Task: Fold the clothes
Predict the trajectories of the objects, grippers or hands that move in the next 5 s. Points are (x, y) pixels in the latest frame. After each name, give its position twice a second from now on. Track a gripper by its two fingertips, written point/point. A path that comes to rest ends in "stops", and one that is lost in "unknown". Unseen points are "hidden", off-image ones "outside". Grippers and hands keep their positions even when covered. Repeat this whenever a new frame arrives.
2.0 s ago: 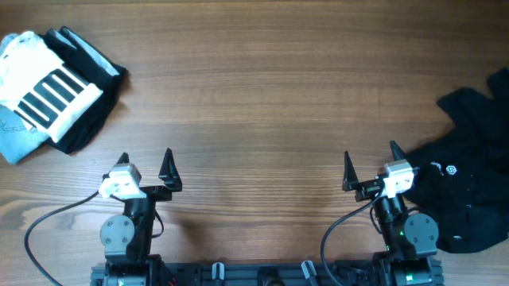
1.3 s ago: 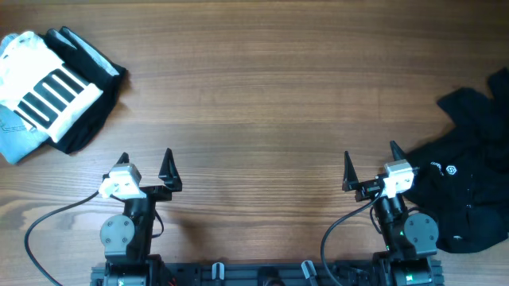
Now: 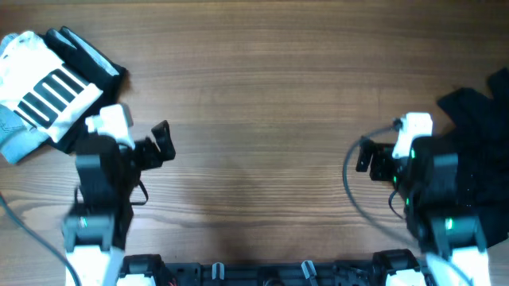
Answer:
black polo shirt: (471, 171) (469, 169) (418, 150) (345, 131) (327, 127) (309, 122) (267, 110) (258, 107) (258, 117) (257, 123) (262, 126)
robot's left gripper: (124, 132)/(165, 124) (127, 123)/(168, 114) (128, 118)/(169, 109) (157, 104)/(192, 98) (215, 137)/(245, 139) (223, 128)/(223, 128) (160, 141)/(192, 126) (210, 151)/(215, 151) (171, 168)/(171, 168) (171, 177)/(171, 177) (171, 182)/(171, 182)
robot's right gripper: (363, 139)/(408, 142) (390, 145)/(424, 163) (350, 124)/(351, 125) (298, 92)/(329, 96) (370, 121)/(405, 139) (381, 136)/(415, 154) (380, 135)/(416, 156) (376, 137)/(412, 158) (355, 158)/(382, 181) (360, 174)/(360, 175) (399, 182)/(400, 182)

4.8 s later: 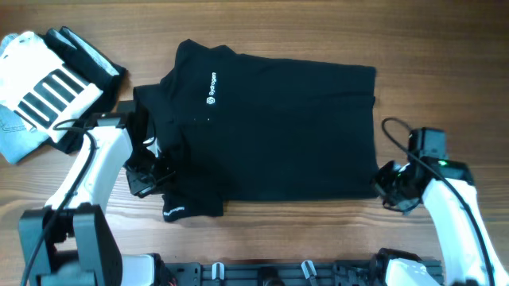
black polo shirt: (258, 131) (267, 117) (270, 112) (269, 112) (271, 113) (280, 123) (280, 124) (280, 124) (280, 126) (282, 140) (282, 140)
robot's left gripper: (171, 189)/(171, 189) (172, 174)/(172, 174) (178, 121)/(179, 121) (169, 119)/(192, 106) (168, 134)/(191, 120) (183, 134)/(202, 123) (199, 137)/(199, 137) (167, 124)/(186, 111) (168, 152)/(168, 152) (164, 179)/(168, 177) (158, 148)/(175, 137)
robot's right gripper: (382, 188)/(382, 188) (403, 166)/(403, 167) (385, 133)/(386, 134) (379, 118)/(399, 132) (381, 156)/(381, 157) (388, 170)/(396, 176) (388, 170)/(395, 176) (389, 170)/(395, 176) (393, 176)/(394, 177) (393, 177)/(404, 184) (381, 149)/(398, 163)

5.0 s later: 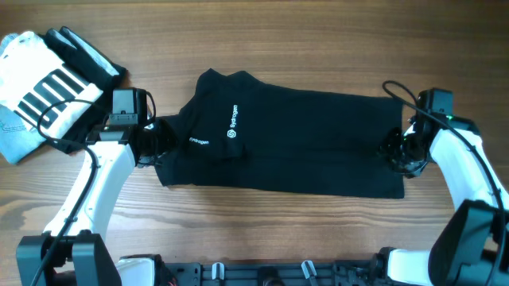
black polo shirt: (282, 140) (282, 140) (282, 140) (282, 140) (282, 140) (282, 140) (282, 140) (282, 140) (281, 144) (279, 154) (278, 159)
robot's left gripper: (158, 148)/(175, 137) (159, 148)/(175, 137) (161, 123)/(173, 115) (187, 62)/(206, 58) (225, 70)/(225, 70) (211, 79)/(223, 76) (219, 71)/(219, 71) (217, 76)/(217, 76) (215, 88)/(215, 88) (200, 125)/(200, 125) (190, 133)/(200, 129)
robot's right gripper: (381, 149)/(398, 163) (382, 153)/(383, 154) (386, 128)/(394, 136) (380, 111)/(406, 127) (381, 117)/(404, 130) (392, 102)/(417, 115) (391, 100)/(419, 113) (391, 92)/(412, 106) (405, 106)/(405, 106) (419, 142)/(421, 142) (402, 148)/(423, 158)

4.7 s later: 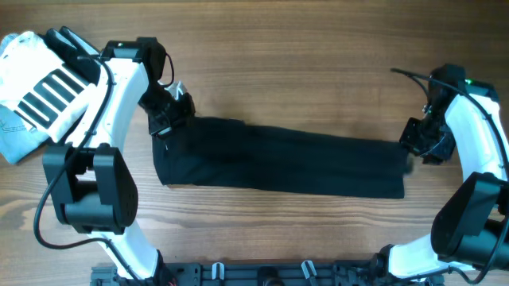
robot's left gripper: (194, 138)/(197, 136) (203, 107)/(223, 102) (235, 127)/(241, 127) (234, 129)/(245, 128) (242, 131)/(242, 131) (248, 152)/(249, 152) (198, 136)/(220, 133) (201, 164)/(201, 164) (168, 159)/(185, 153) (163, 158)/(192, 148) (165, 158)/(195, 148)
robot's right gripper: (410, 153)/(426, 160) (387, 141)/(414, 154) (385, 141)/(412, 154) (385, 140)/(412, 153) (385, 140)/(412, 153) (385, 141)/(412, 153) (385, 141)/(412, 153) (385, 141)/(412, 154) (382, 146)/(416, 161) (374, 161)/(407, 176) (389, 172)/(390, 173)

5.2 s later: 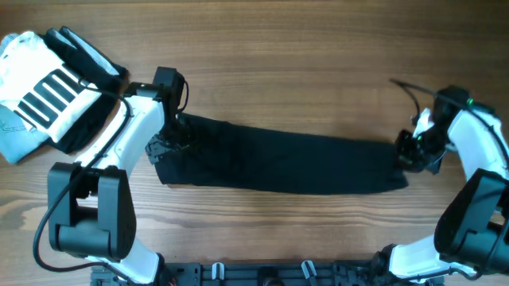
black polo shirt: (277, 158) (260, 157) (247, 156) (247, 156) (247, 156) (247, 156) (247, 156) (233, 152) (217, 147) (232, 152) (239, 152)
robot's left gripper: (165, 157)/(194, 147) (164, 156)/(194, 144) (164, 156)/(194, 144) (164, 157)/(194, 145) (164, 157)/(194, 145) (164, 158)/(194, 145) (151, 148)/(186, 136) (180, 153)/(190, 151) (135, 127)/(135, 127) (231, 136)/(233, 136) (258, 120)/(278, 120)
robot's right gripper: (397, 164)/(398, 165) (327, 146)/(328, 146) (265, 152)/(296, 146) (280, 154)/(297, 154) (286, 167)/(286, 166) (276, 168)/(286, 164) (303, 145)/(330, 144) (305, 144)/(332, 144) (343, 133)/(371, 139) (348, 134)/(377, 139) (341, 133)/(374, 138)

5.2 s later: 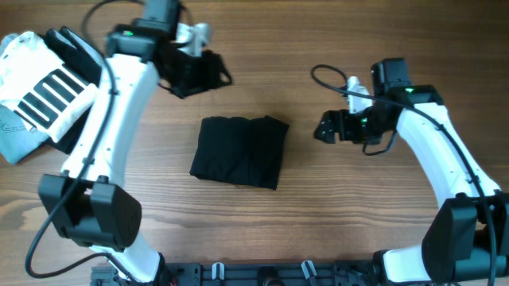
black polo shirt: (239, 152) (245, 152) (251, 153) (251, 154) (245, 160) (246, 155) (247, 153) (161, 106) (76, 59) (42, 84) (40, 86)
robot's left gripper: (212, 88)/(233, 83) (205, 123)/(225, 117) (209, 150)/(227, 146) (208, 117)/(234, 118) (204, 161)/(215, 161) (198, 152)/(226, 150) (223, 132)/(249, 130) (239, 124)/(239, 124) (76, 44)/(77, 43) outside outside/(28, 28)
robot's right gripper: (316, 134)/(346, 134) (264, 160)/(271, 159) (305, 157)/(314, 157) (299, 151)/(318, 151) (276, 174)/(284, 173) (287, 139)/(300, 137) (301, 130)/(324, 128) (312, 134)/(335, 132) (317, 132)/(340, 131) (317, 132)/(340, 132) (301, 118)/(338, 119)

